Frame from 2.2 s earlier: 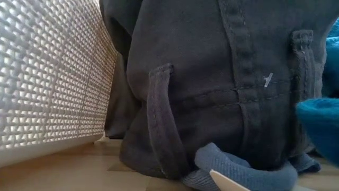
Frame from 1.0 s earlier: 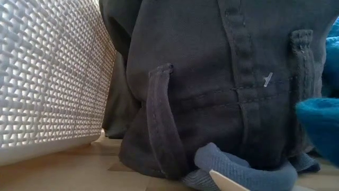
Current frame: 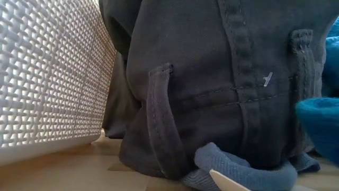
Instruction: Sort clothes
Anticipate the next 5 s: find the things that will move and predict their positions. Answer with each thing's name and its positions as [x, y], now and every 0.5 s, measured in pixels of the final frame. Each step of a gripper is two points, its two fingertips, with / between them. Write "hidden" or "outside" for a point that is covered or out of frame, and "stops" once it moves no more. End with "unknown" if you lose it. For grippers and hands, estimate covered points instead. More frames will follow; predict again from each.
dark gray cargo trousers: [213, 80] [213, 80] [214, 80] [214, 80] [214, 81] [209, 78] [194, 58] [176, 54] [167, 50] [161, 56] [158, 66]
right gripper: outside outside outside outside outside outside outside [287, 45]/[306, 45] [278, 40]/[297, 40] [266, 32]/[285, 29] [256, 25]/[275, 21]

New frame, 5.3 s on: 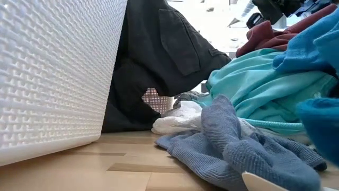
dark gray cargo trousers: [158, 67] [158, 67] [158, 67] [158, 67] [159, 68] [160, 65] [158, 59] [155, 52] [153, 49] [152, 51] [150, 53]
right gripper: [255, 24]/[273, 22] [246, 29]/[265, 25] [224, 48]/[257, 48] [225, 56]/[252, 58] [222, 52]/[234, 56] [208, 42]/[214, 47] outside outside outside outside outside

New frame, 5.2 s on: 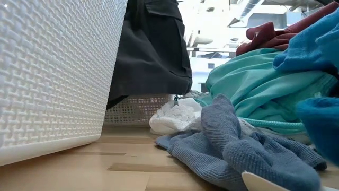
dark gray cargo trousers: [149, 54] [150, 57] [150, 60] [155, 56] [159, 51] [145, 39] [140, 13] [141, 21] [137, 30] [126, 35] [126, 36]
right gripper: outside outside outside outside outside outside outside [159, 21]/[164, 23] [178, 24]/[184, 27] [213, 11]/[220, 14] [249, 6]/[254, 8]

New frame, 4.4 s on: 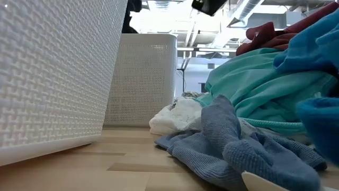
maroon garment: [285, 33] [285, 33] [285, 33] [285, 33] [285, 33] [285, 33] [285, 33] [279, 39] [268, 41] [245, 34] [208, 22]
left gripper: [111, 34]/[125, 33] [110, 33]/[124, 32] [103, 33]/[118, 32] [105, 37]/[119, 36] outside outside outside outside outside outside outside
right gripper: [204, 12]/[212, 15] [249, 6]/[254, 8] outside outside outside outside [298, 17]/[326, 13] [290, 40]/[312, 39] [277, 42]/[288, 42] [262, 34]/[269, 34] outside

